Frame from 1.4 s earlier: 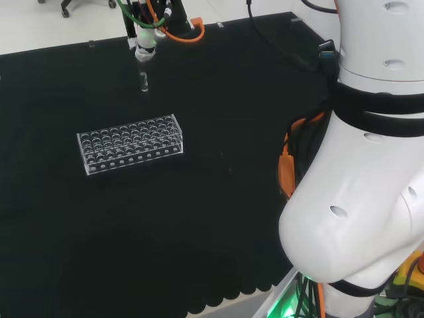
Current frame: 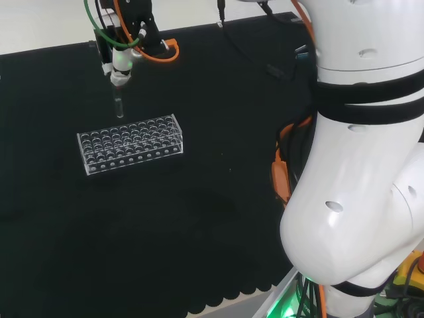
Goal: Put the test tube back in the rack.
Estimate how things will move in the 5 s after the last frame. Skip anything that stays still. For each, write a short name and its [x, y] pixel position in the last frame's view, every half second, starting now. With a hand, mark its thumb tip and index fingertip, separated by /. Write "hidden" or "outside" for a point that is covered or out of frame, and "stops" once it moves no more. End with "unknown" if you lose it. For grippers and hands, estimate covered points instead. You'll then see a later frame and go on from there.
clear glass test tube: [117, 96] [116, 105] [117, 108] [119, 108] [121, 109] [121, 111] [121, 115] [121, 119] [123, 123] [124, 127] [125, 129]
robot hand: [118, 83]/[113, 75] [117, 91]/[111, 83] [117, 93]/[112, 85] [119, 93]/[113, 85] [121, 94]/[116, 87] [122, 96]/[116, 89] [120, 99]/[115, 92] [120, 105]/[115, 97] [122, 109]/[117, 101] [123, 113]/[119, 105] [124, 116]/[119, 108]

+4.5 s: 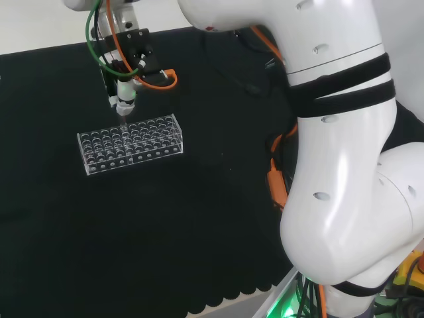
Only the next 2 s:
robot hand: [123, 113]/[119, 105] [124, 116]/[119, 108] [123, 117]/[119, 109] [111, 109]/[99, 91] [116, 104]/[104, 84]

